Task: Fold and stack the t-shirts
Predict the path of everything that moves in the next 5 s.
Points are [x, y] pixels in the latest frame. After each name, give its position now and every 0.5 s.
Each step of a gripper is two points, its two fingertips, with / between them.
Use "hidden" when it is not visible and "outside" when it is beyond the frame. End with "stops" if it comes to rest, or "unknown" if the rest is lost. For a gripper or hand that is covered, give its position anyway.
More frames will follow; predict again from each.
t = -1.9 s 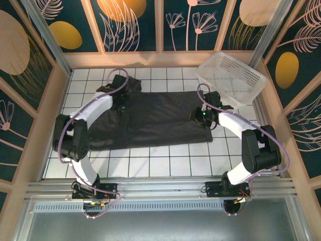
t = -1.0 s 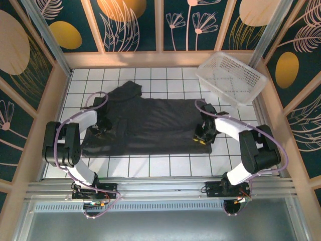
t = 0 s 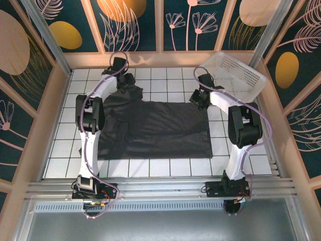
black t-shirt: [143, 128] [143, 128] [143, 127] [143, 127] [143, 127] [143, 128] [144, 131] [145, 135] [145, 137] stops
left gripper: [123, 93]/[133, 87] [125, 94]/[133, 88] [124, 90]/[129, 88] [123, 89]/[125, 88] [123, 90]/[125, 89] [119, 96]/[121, 95] [110, 111]/[112, 110] [101, 127]/[103, 125] [97, 142]/[99, 141] [97, 153]/[99, 151] [97, 155]/[99, 153]
right gripper: [191, 102]/[200, 110] [191, 96]/[199, 105] [195, 102]/[200, 107] [198, 106]/[201, 108] [199, 106]/[201, 108] [199, 108]/[201, 109] [200, 110]/[202, 112] [201, 113]/[203, 115] [202, 120]/[203, 121] [204, 125]/[205, 127] [203, 126]/[206, 129]

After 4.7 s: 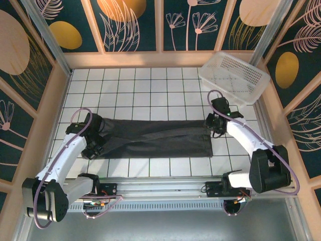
black t-shirt: [146, 139] [146, 139] [146, 139] [146, 139] [146, 140] [144, 132] [144, 124] stops
left gripper: [97, 155]/[99, 154] [97, 155]/[100, 153] [97, 151]/[100, 148] [97, 139]/[100, 137] [97, 127]/[100, 126] [91, 119]/[93, 118] [92, 108]/[94, 106] [107, 138]/[119, 126] [108, 137]/[121, 125] [110, 137]/[122, 125] [116, 138]/[126, 129]
right gripper: [205, 126]/[207, 128] [201, 127]/[205, 130] [199, 127]/[204, 131] [199, 128]/[203, 130] [200, 128]/[202, 130] [200, 119]/[202, 121] [197, 105]/[200, 107] [178, 109]/[189, 114] [176, 110]/[187, 115] stops

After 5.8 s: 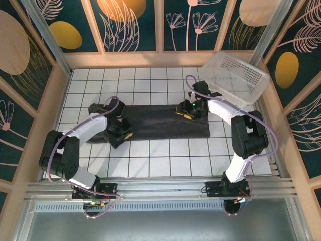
left gripper: [128, 140]/[132, 136] [127, 142]/[131, 131] [126, 143]/[129, 127] [121, 147]/[124, 128] [112, 147]/[113, 130] [108, 146]/[111, 131] [109, 146]/[113, 134] [106, 150]/[112, 141] [106, 150]/[112, 141] [121, 146]/[125, 142] [122, 144]/[125, 140]
right gripper: [176, 113]/[186, 118] [170, 116]/[181, 119] [165, 118]/[176, 121] [162, 118]/[173, 120] [160, 117]/[172, 119] [148, 121]/[158, 124] [131, 128]/[137, 132] [122, 139]/[126, 145] [127, 135]/[131, 140] [131, 129]/[133, 132] [131, 130]/[133, 133]

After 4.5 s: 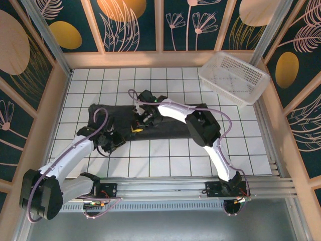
left gripper: [121, 146]/[125, 142] [122, 144]/[125, 140] [122, 141]/[126, 139] [117, 139]/[125, 137] [108, 137]/[122, 139] [104, 138]/[119, 142] [105, 141]/[118, 144] [106, 144]/[117, 145] [106, 144]/[116, 146] [103, 147]/[113, 148] [99, 145]/[110, 144]

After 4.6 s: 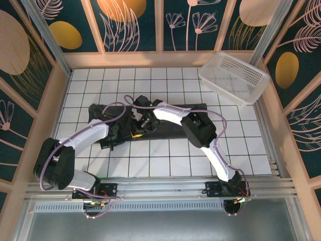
black t-shirt: [145, 124] [145, 124] [144, 125] [144, 125] [144, 125] [144, 125] [144, 125] [145, 124] [145, 124] [148, 122] [155, 116]
left gripper: [102, 148]/[112, 149] [98, 145]/[109, 143] [94, 142]/[105, 137] [90, 139]/[102, 132] [93, 141]/[105, 134] [98, 139]/[101, 137] [96, 134]/[99, 132] [94, 127]/[97, 125] [93, 122]/[97, 120] [97, 118]/[103, 117] [109, 108]/[113, 107]
right gripper: [131, 135]/[133, 138] [135, 132]/[139, 134] [139, 129]/[144, 130] [142, 126]/[150, 126] [144, 123]/[152, 123] [144, 122]/[153, 122] [146, 121]/[154, 121] [149, 122]/[157, 121] [164, 118]/[172, 119] [183, 114]/[191, 118] [189, 121]/[194, 123]

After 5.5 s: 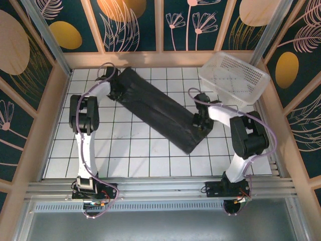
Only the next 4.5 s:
black t-shirt: [162, 111] [162, 113] [159, 114] [157, 115] [157, 115] [157, 115] [157, 116] [156, 112] [155, 105] [155, 101]
left gripper: [120, 98]/[122, 97] [128, 100]/[133, 97] [123, 115]/[133, 109] [125, 142]/[138, 137] [132, 161]/[143, 158] [138, 162]/[143, 160] [141, 159]/[143, 158] [140, 145]/[142, 143] [139, 122]/[141, 120] [139, 108]/[141, 106]
right gripper: [195, 127]/[198, 129] [181, 144]/[184, 145] [176, 150]/[182, 151] [172, 157]/[181, 156] [170, 158]/[175, 158] [170, 158]/[172, 159] [173, 156]/[175, 157] [173, 142]/[175, 144] [170, 120]/[172, 122] [169, 107]/[171, 109]

